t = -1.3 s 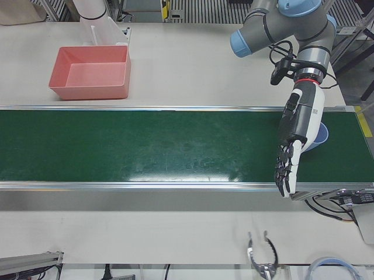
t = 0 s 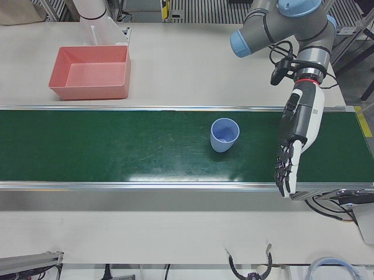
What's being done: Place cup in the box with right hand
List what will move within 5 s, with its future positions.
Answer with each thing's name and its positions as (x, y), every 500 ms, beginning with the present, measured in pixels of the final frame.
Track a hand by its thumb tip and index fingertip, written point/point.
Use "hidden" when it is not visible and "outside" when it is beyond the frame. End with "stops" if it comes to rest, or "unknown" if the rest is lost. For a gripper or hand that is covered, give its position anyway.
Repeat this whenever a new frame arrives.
blue plastic cup: (224, 135) (194, 134) (163, 134) (132, 134) (100, 134) (65, 134) (29, 134) hidden hidden hidden hidden

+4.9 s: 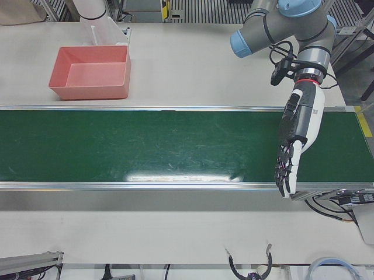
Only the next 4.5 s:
blue plastic cup: hidden hidden hidden hidden (10, 34) (48, 39) (71, 62) (84, 78) (88, 78) (91, 79)
left robot hand: outside outside outside outside (16, 24)/(18, 40) (52, 33)/(63, 48) (66, 30)/(73, 53) (71, 27)/(75, 55) outside outside

